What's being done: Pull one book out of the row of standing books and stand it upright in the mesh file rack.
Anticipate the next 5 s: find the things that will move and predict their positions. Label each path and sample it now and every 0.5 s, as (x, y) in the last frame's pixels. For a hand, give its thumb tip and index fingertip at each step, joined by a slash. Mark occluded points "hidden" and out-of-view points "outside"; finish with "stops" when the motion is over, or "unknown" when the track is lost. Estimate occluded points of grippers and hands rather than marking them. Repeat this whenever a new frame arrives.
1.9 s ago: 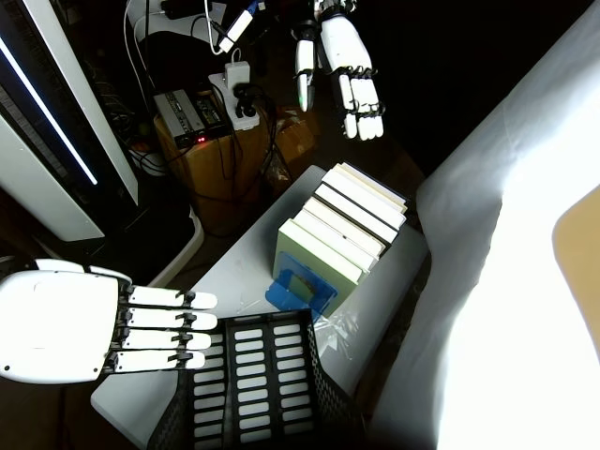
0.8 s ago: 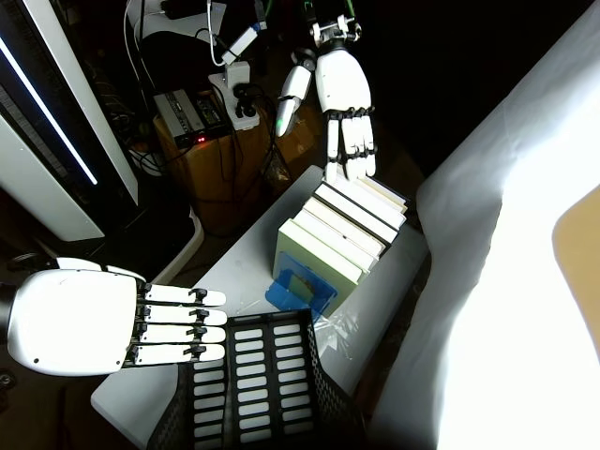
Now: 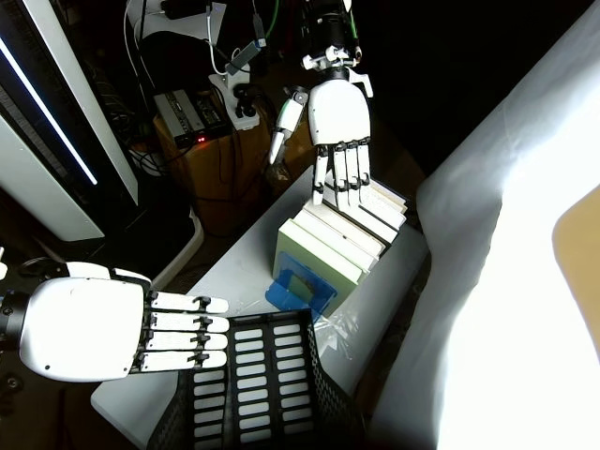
beige hardcover book: (338, 235) (336, 235) (318, 226) (307, 220) (300, 216) (297, 214) stops
left robot hand: (150, 282)/(228, 306) (146, 288)/(224, 309) (144, 290)/(223, 310) (144, 290)/(220, 313) (144, 288)/(219, 314) (145, 288)/(219, 316) (145, 290)/(219, 318) (172, 249)/(245, 265) (205, 210)/(270, 214) (243, 192)/(292, 186) (266, 192)/(312, 173)
right robot hand: (271, 163)/(317, 203) (263, 167)/(310, 207) (241, 152)/(285, 197) (228, 138)/(270, 183) (222, 132)/(261, 176) (221, 127)/(258, 173) (223, 121)/(260, 172) (268, 98)/(321, 137) (316, 78)/(381, 99) (347, 69)/(412, 69) (356, 65)/(420, 59)

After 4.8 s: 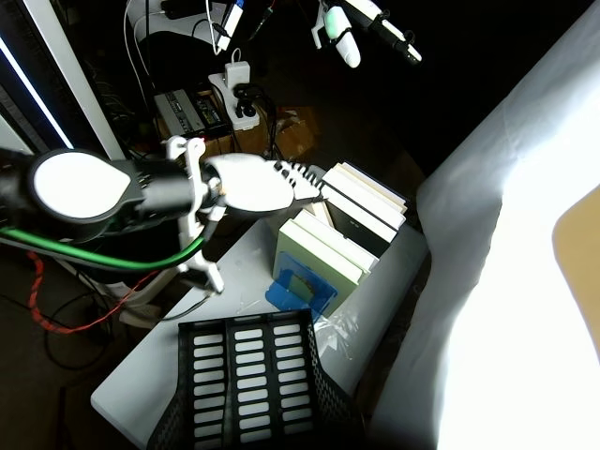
left robot hand: (264, 192)/(310, 175) (269, 191)/(316, 166) (273, 190)/(322, 157) (271, 189)/(319, 154) (268, 192)/(314, 161) (266, 197)/(309, 171) (268, 200)/(308, 176) (269, 202)/(304, 182) (271, 203)/(299, 189) stops
right robot hand: (355, 67)/(419, 61) (358, 62)/(421, 55) (361, 58)/(422, 49) (363, 59)/(424, 44) (364, 60)/(425, 43) (363, 60)/(425, 45) (363, 60)/(425, 45) (363, 58)/(424, 44) stops

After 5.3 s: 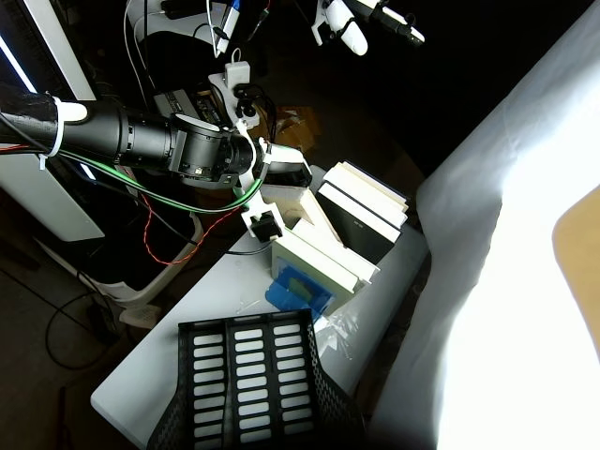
beige hardcover book: (297, 217) (297, 217) (299, 218) (300, 217) (303, 214) (305, 210) (311, 207) (316, 205) (324, 204) (334, 207) (333, 229)
left robot hand: (274, 203)/(301, 188) (274, 203)/(301, 189) (276, 204)/(303, 190) (276, 203)/(303, 188) (280, 200)/(306, 183) (283, 197)/(310, 180) (289, 199)/(322, 182) (294, 201)/(328, 185) (301, 205)/(341, 187) (307, 216)/(356, 193) (307, 228)/(356, 212)

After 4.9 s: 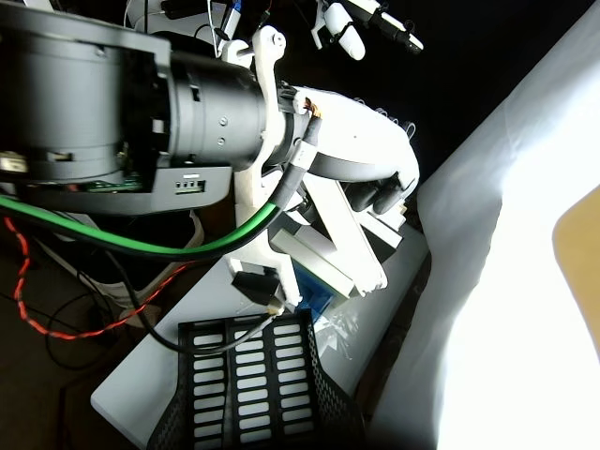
beige hardcover book: (337, 222) (316, 254) (300, 282) (271, 347) (254, 391) (262, 377) (267, 357) (270, 340) (287, 340) (300, 357) (294, 383)
left robot hand: (310, 225)/(357, 205) (292, 241)/(350, 240) (274, 271)/(332, 274) (243, 324)/(312, 332) (224, 365)/(293, 375) (238, 353)/(294, 359) (241, 336)/(293, 340) (242, 326)/(295, 325) (259, 327)/(311, 320) (272, 344)/(325, 337) (267, 377)/(321, 378)
right robot hand: (361, 60)/(423, 49) (361, 61)/(423, 50) (360, 62)/(422, 52) (358, 64)/(420, 55) (356, 67)/(418, 58) (355, 71)/(417, 60) (352, 70)/(417, 59) (348, 67)/(414, 59) (346, 58)/(415, 54) (347, 53)/(416, 50) (348, 51)/(418, 49)

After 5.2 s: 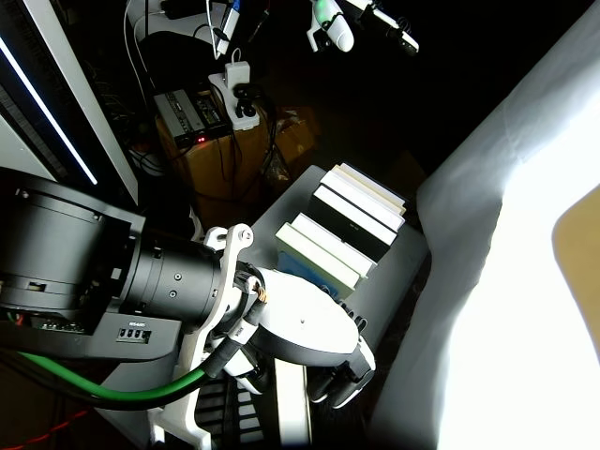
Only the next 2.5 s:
beige hardcover book: (288, 394) (276, 399) (306, 369) stops
left robot hand: (261, 391)/(315, 397) (249, 403)/(306, 404) (248, 404)/(341, 386) (258, 340)/(371, 322) (243, 239)/(342, 245) (188, 187)/(293, 192)
right robot hand: (349, 51)/(418, 49) (348, 52)/(417, 50) (346, 52)/(416, 52) (343, 51)/(414, 53) (334, 67)/(413, 79) (314, 74)/(405, 94)

